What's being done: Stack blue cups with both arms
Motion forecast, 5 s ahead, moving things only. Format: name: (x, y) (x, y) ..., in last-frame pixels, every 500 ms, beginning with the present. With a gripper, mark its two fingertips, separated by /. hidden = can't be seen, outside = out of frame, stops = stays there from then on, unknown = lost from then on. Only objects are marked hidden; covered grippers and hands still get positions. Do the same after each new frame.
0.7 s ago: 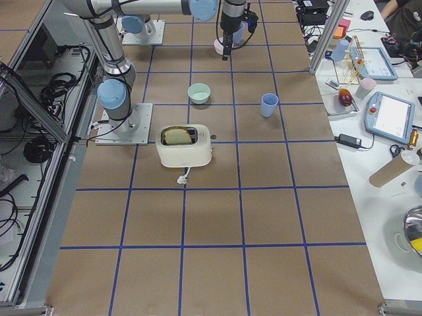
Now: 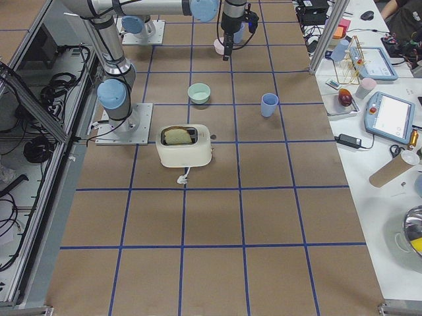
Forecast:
blue cup: (269, 105) (269, 105) (269, 105) (269, 105) (269, 105) (269, 106) (268, 105) (268, 101) (267, 98) (265, 90) (261, 76)
right gripper: (226, 61)/(227, 57) (238, 70)/(240, 65) (250, 79)/(252, 74) (262, 89)/(264, 84) (271, 105)/(272, 99) (271, 111)/(272, 105) (269, 112)/(270, 106) (269, 107)/(270, 102) (270, 102)/(270, 98) (268, 93)/(268, 89) (262, 79)/(263, 75)
left gripper: outside outside outside outside (237, 34)/(237, 29) (239, 34)/(239, 29) (241, 35)/(241, 31) (244, 42)/(244, 38) (246, 50)/(246, 46) (248, 54)/(248, 50) outside

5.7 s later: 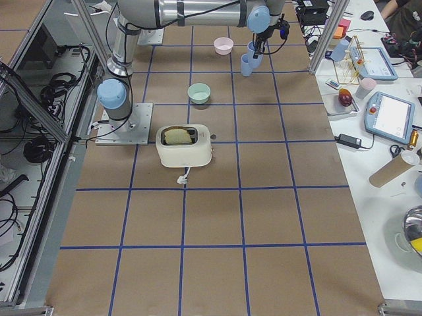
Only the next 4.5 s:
blue cup: (255, 56) (253, 53) (251, 50) (249, 49) (249, 50) (249, 52) (249, 56) stops
right gripper: (255, 58)/(256, 54) (253, 55)/(254, 51) (251, 52)/(252, 48) (250, 52)/(251, 48) (250, 52)/(250, 48) (251, 54)/(251, 50) (254, 57)/(255, 51) (247, 60)/(248, 54) (236, 62)/(237, 57) (226, 64)/(228, 59)

